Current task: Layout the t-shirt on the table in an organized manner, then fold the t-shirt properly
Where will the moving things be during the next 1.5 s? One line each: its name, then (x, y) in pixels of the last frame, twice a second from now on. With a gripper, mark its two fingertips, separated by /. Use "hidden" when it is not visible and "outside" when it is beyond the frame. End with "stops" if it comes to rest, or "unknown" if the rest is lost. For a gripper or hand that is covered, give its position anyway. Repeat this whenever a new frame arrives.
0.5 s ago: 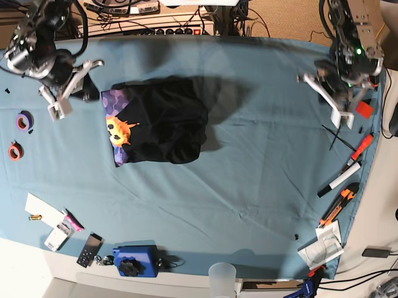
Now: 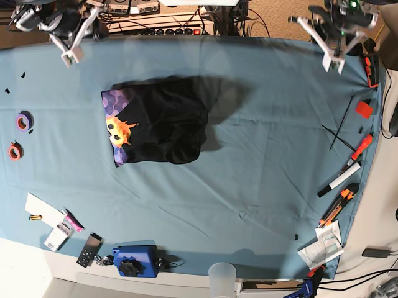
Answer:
robot's left gripper: (313, 44)/(313, 43) outside outside outside
robot's right gripper: (109, 28)/(108, 29) outside outside outside

